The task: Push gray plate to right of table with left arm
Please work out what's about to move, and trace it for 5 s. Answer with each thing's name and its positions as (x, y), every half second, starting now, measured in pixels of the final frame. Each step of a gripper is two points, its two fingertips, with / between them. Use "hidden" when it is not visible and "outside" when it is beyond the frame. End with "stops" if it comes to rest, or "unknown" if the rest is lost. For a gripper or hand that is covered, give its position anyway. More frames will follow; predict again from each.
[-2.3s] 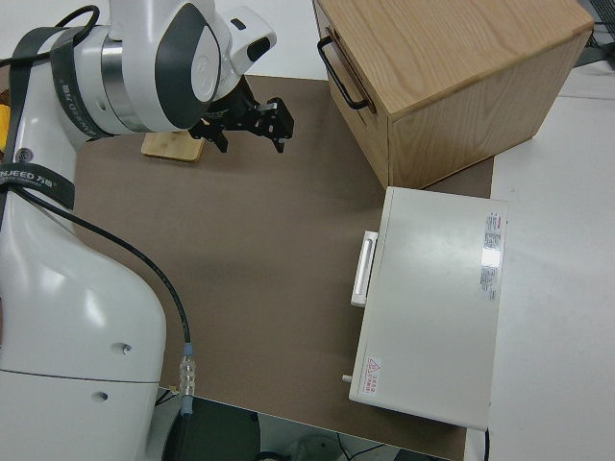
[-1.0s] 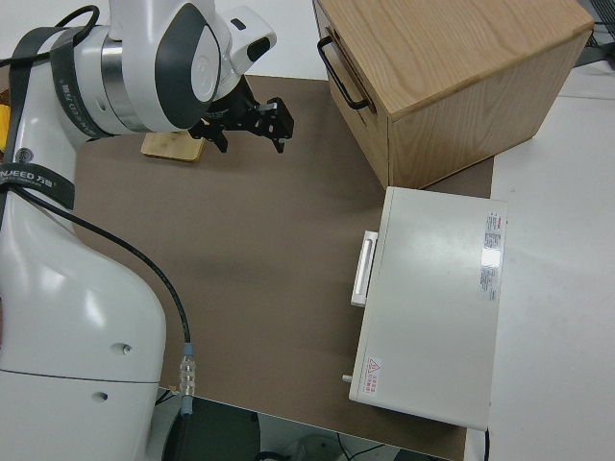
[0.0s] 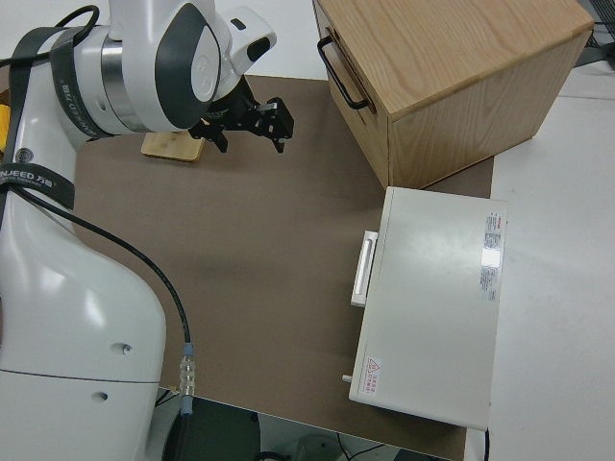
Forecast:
left gripper: outside outside outside outside outside outside outside outside outside (101, 303)/(101, 298) (114, 304)/(114, 298)

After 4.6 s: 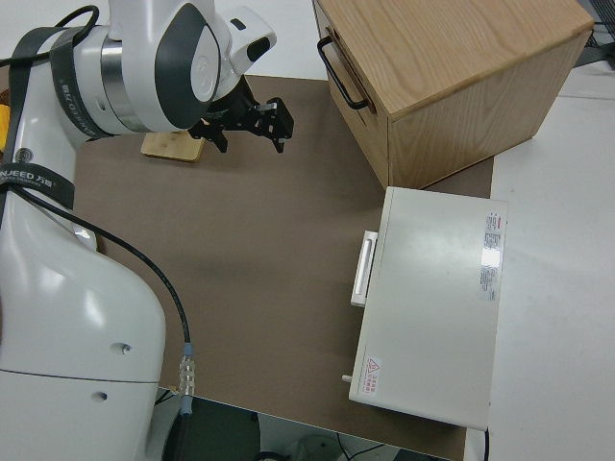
gray plate: hidden hidden hidden (186, 305) (212, 305) stops
left gripper: (101, 303)/(101, 298) (117, 304)/(117, 298) (133, 305)/(133, 299) (154, 305)/(154, 299) (180, 305)/(180, 298) (188, 302)/(187, 295) (196, 299)/(195, 293) (198, 293)/(198, 287) (189, 281)/(190, 275) (173, 262)/(174, 257) (156, 244)/(158, 238)

